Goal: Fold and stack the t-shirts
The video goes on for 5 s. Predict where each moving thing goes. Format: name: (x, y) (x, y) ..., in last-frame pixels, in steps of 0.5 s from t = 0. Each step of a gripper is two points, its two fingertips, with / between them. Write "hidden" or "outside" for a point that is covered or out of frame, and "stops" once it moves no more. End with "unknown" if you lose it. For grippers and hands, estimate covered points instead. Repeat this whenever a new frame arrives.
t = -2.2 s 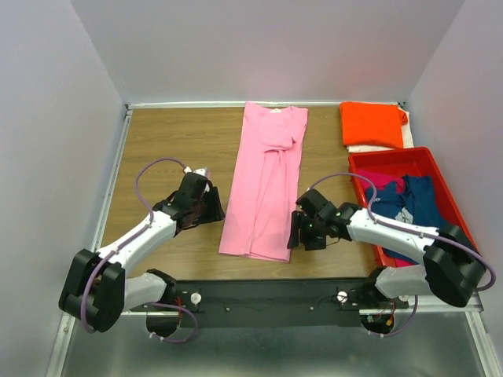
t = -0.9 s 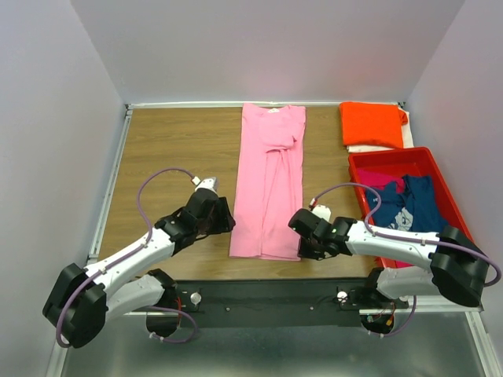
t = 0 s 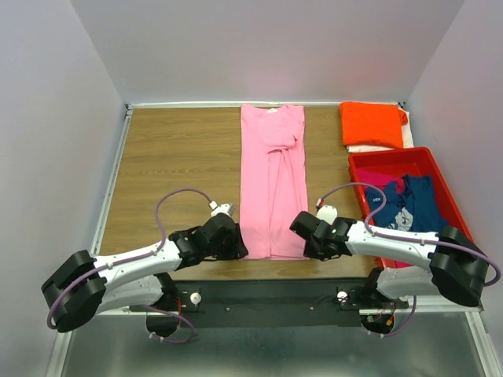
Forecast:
pink t-shirt: (273, 183) (273, 183) (273, 183) (273, 182) (272, 167) (273, 156) (274, 152) (274, 149) stops
robot's left gripper: (238, 253)/(247, 252) (241, 257)/(249, 257) (240, 256)/(243, 255) (243, 250)/(243, 250) (239, 201)/(239, 201) (244, 157)/(244, 157) (247, 142)/(247, 142) (243, 144)/(243, 144) (232, 141)/(246, 138) (232, 162)/(245, 161) (236, 173)/(247, 171)
robot's right gripper: (309, 253)/(309, 253) (310, 253)/(310, 253) (310, 252)/(310, 252) (310, 252)/(310, 252) (300, 215)/(300, 215) (303, 170)/(303, 170) (305, 153)/(305, 153) (302, 147)/(302, 147) (293, 134)/(312, 138) (299, 160)/(319, 163) (306, 179)/(317, 181)

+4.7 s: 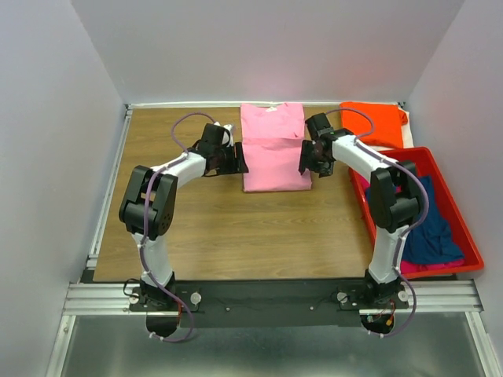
pink t-shirt: (275, 148) (275, 148) (275, 148) (274, 148) (274, 148) (274, 148) (274, 148) (274, 150) (274, 158) stops
robot's left gripper: (235, 171)/(247, 170) (236, 173)/(248, 172) (238, 182)/(250, 181) (240, 186)/(250, 186) (244, 189)/(248, 189) (247, 190)/(247, 190) (247, 188)/(247, 188) (245, 183)/(245, 183) (241, 178)/(241, 178) (239, 166)/(239, 166) (238, 149)/(238, 149)
robot's right gripper: (303, 173)/(319, 176) (307, 181)/(316, 183) (308, 188)/(314, 189) (309, 192)/(310, 192) (309, 192)/(309, 192) (309, 191)/(309, 191) (313, 186)/(313, 186) (318, 182)/(318, 182) (321, 175)/(321, 175) (317, 158)/(317, 158) (311, 139)/(311, 139)

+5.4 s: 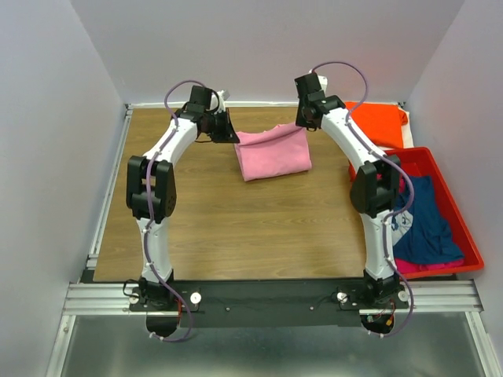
pink t-shirt: (273, 152) (272, 149) (272, 148) (271, 143) (269, 135) (267, 136) (267, 148) (268, 170) (270, 175) (270, 171) (269, 166)
robot's left gripper: (238, 141)/(238, 141) (236, 140)/(236, 140) (237, 138)/(237, 138) (235, 128)/(235, 128) (234, 123)/(234, 123) (233, 142)/(233, 142) (231, 164)/(231, 164) (230, 169)/(230, 169) (233, 169)/(233, 169) (237, 152)/(237, 152) (233, 149)/(233, 149)
robot's right gripper: (305, 124)/(305, 124) (300, 121)/(300, 121) (300, 121)/(300, 121) (299, 108)/(299, 108) (299, 104)/(299, 104) (309, 126)/(309, 126) (309, 153)/(309, 153) (313, 163)/(313, 163) (310, 163)/(310, 163) (311, 144)/(311, 144) (302, 132)/(302, 132)

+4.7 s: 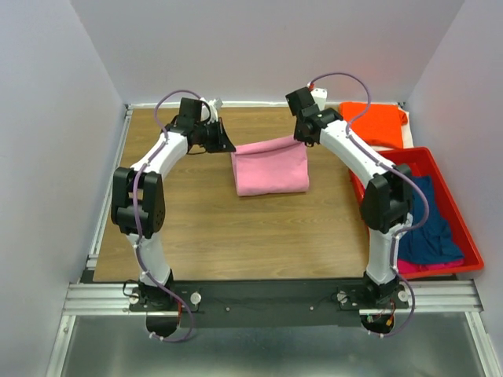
pink t-shirt: (270, 167) (268, 165) (268, 165) (268, 165) (268, 165) (268, 165) (268, 165) (269, 165) (277, 157) (302, 135) (329, 115)
robot's left gripper: (235, 149)/(235, 149) (224, 152)/(233, 149) (220, 161)/(232, 156) (225, 169)/(234, 167) (231, 171)/(235, 170) (234, 173)/(234, 173) (235, 173)/(235, 173) (237, 173)/(237, 173) (237, 171)/(244, 170) stops
robot's right gripper: (307, 137)/(307, 137) (295, 130)/(305, 131) (294, 148)/(311, 149) (299, 156)/(315, 159) (296, 160)/(311, 164) (295, 162)/(309, 167) (291, 163)/(301, 167) (277, 167)/(283, 169) (288, 164)/(288, 164) (326, 133)/(326, 133) (343, 107)/(343, 107)

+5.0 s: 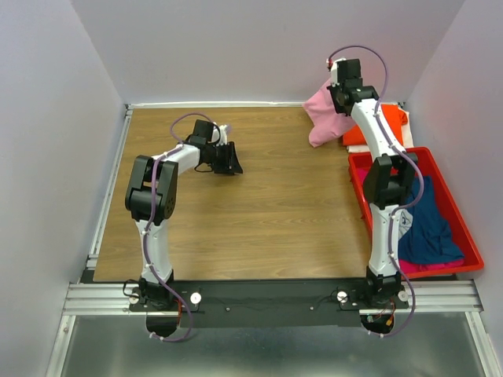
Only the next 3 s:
pink t-shirt: (329, 115) (341, 106) (348, 102) (354, 106) (360, 122) (362, 120) (364, 120)
robot's left gripper: (234, 173)/(242, 172) (234, 173)/(241, 172) (234, 173)/(241, 172) (234, 173)/(242, 172) (233, 174)/(241, 173) (229, 165)/(237, 164) (218, 143)/(228, 142)
robot's right gripper: (343, 107)/(343, 107) (353, 102)/(353, 102) (358, 95)/(358, 95) (369, 96)/(369, 96) (376, 102)/(402, 98) (368, 117)/(393, 116) (334, 125)/(359, 125)

